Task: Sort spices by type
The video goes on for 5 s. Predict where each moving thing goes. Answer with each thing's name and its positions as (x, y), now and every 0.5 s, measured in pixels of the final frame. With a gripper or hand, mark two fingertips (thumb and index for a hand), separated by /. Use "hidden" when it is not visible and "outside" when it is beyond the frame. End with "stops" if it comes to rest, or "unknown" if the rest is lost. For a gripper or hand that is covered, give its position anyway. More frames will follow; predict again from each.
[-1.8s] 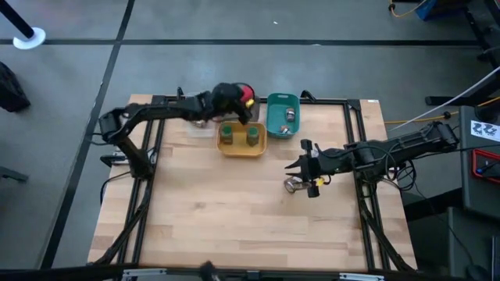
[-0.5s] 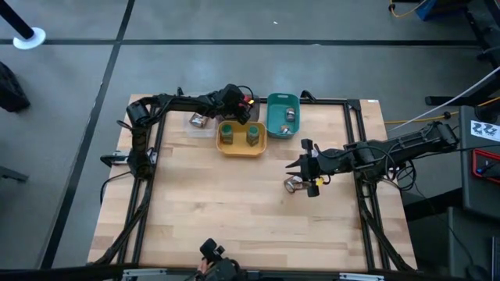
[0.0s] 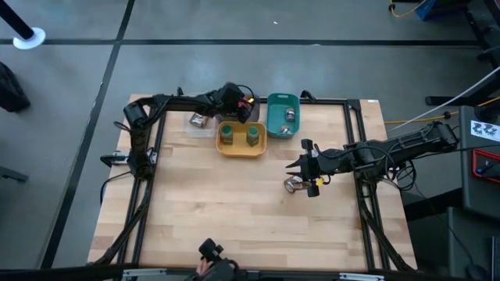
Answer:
brown spice jar with silver lid: (297, 183) (297, 183) (297, 183) (297, 183) (297, 183) (297, 183) (288, 186) (277, 189) (278, 183) (277, 180) (280, 191)
robot's left gripper: (238, 101)/(246, 108) (241, 97)/(248, 105) (255, 113)/(259, 124) (259, 127)/(261, 139) (258, 128)/(260, 141) (258, 129)/(260, 141) (259, 132)/(261, 145) (248, 142)/(249, 156) (247, 162)/(252, 174) (263, 165)/(270, 175) (261, 175)/(265, 188)
robot's right gripper: (286, 173)/(286, 168) (290, 176)/(289, 171) (297, 190)/(296, 184) (314, 188)/(312, 178) (316, 187)/(314, 178) (315, 183)/(313, 177) (307, 181)/(307, 181) (283, 177)/(283, 176) (275, 172)/(275, 172) (276, 165)/(276, 165) (276, 177)/(276, 177)

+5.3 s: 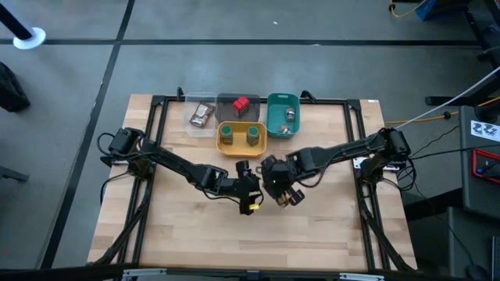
brown spice jar with silver lid: (281, 197) (276, 202) (272, 204) (272, 203) hidden hidden hidden hidden hidden hidden hidden
robot's left gripper: (261, 179)/(263, 192) (262, 186)/(262, 199) (263, 194)/(262, 201) (262, 197)/(261, 197) (244, 171)/(244, 172) (214, 112)/(214, 112) (189, 111)/(189, 111) (192, 121)/(192, 121) (195, 127)/(195, 127) (192, 124)/(194, 129) (191, 122)/(192, 127)
robot's right gripper: (273, 186)/(273, 186) (266, 191)/(266, 191) (264, 193)/(264, 193) (263, 194)/(261, 192) (269, 172)/(266, 165) (294, 156)/(292, 147) (303, 153)/(303, 144) (304, 158)/(303, 150) (304, 158)/(305, 151) (304, 158)/(305, 151) (310, 159)/(312, 152)

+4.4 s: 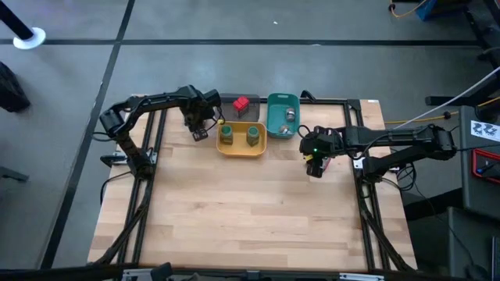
spice tin with red lid: (318, 160) hidden hidden hidden hidden hidden hidden (301, 193) stops
robot's left gripper: (193, 125)/(194, 128) (189, 124)/(191, 129) (198, 113)/(200, 118) (207, 109)/(208, 115) (227, 114)/(229, 119) (239, 119)/(242, 124) (241, 123)/(243, 129) (244, 130)/(246, 136) (269, 155)/(271, 161) (293, 179)/(293, 184) (294, 185)/(294, 187)
robot's right gripper: (304, 158)/(305, 151) (308, 159)/(310, 152) (316, 163)/(318, 156) (318, 163)/(321, 157) (318, 154)/(321, 148) (314, 152)/(318, 146) (312, 157)/(316, 150) (297, 182)/(300, 175) (298, 184)/(301, 177) (320, 186)/(324, 179) (315, 193)/(319, 186)

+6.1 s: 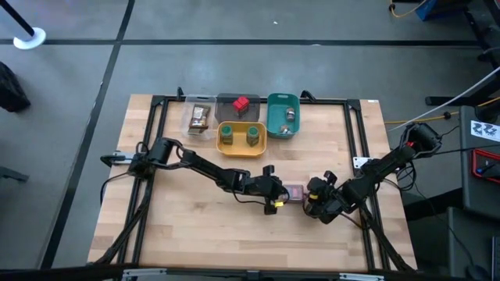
spice tin with red lid: (293, 193) (291, 193) (289, 194) (286, 194) (282, 193) (279, 191) (275, 191) (272, 192) stops
robot's left gripper: (286, 191)/(286, 192) (285, 191)/(285, 192) (285, 192)/(285, 193) (285, 189)/(285, 190) (277, 189)/(277, 190) (269, 189)/(269, 190) (261, 193)/(261, 195) (261, 192)/(261, 193) (269, 184)/(268, 192) (279, 184)/(274, 195) (278, 185)/(272, 195)
robot's right gripper: (303, 194)/(307, 187) (301, 191)/(305, 185) (294, 193)/(297, 186) (300, 191)/(304, 185) (299, 194)/(303, 188) (291, 192)/(295, 185) (282, 189)/(286, 182) (285, 188)/(288, 180) (295, 182)/(298, 174) (299, 185)/(301, 177) (299, 188)/(301, 180)

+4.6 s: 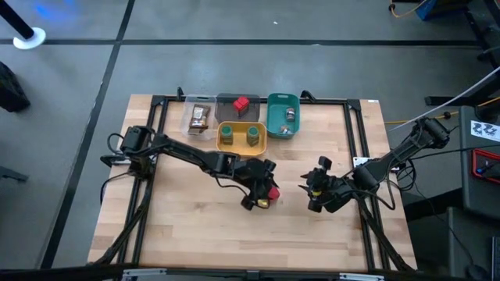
spice tin with red lid: (270, 193) (270, 194) (270, 194) (271, 194) (272, 194) (272, 195) (272, 195) (270, 197) (267, 201) (271, 186) (274, 171)
robot's left gripper: (279, 186)/(273, 196) (276, 187)/(270, 196) (275, 190)/(267, 198) (276, 188)/(269, 195) (276, 186)/(269, 194) (276, 186)/(269, 194) (278, 182)/(271, 192) (273, 184)/(266, 196) (271, 188)/(264, 200) (270, 192)/(264, 200) (277, 183)/(273, 193)
robot's right gripper: (299, 185)/(301, 177) (299, 188)/(301, 180) (297, 191)/(299, 183) (288, 187)/(292, 180) (277, 191)/(280, 183) (277, 192)/(279, 184) (277, 192)/(280, 185) (276, 193)/(278, 186) (274, 195)/(276, 187) (274, 195)/(275, 187) (298, 180)/(298, 171)

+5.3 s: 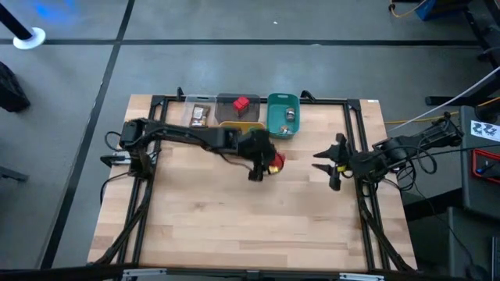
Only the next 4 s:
spice tin with red lid: (276, 162) (256, 113) (235, 91) (228, 94) (227, 102) stops
human hand: outside (205, 276)/(199, 272) (191, 269)/(187, 265) (184, 266)/(182, 262) stops
robot's left gripper: (276, 155)/(275, 166) (256, 107)/(259, 117) (227, 84)/(233, 90) (221, 94)/(228, 99) (222, 101)/(229, 106) stops
robot's right gripper: (311, 166)/(313, 157) (313, 173)/(313, 166) (315, 174)/(315, 167) (315, 175)/(315, 168) (315, 176)/(315, 169) (315, 178)/(315, 170) (317, 185)/(315, 177) (316, 183)/(314, 175) (313, 175)/(312, 167)

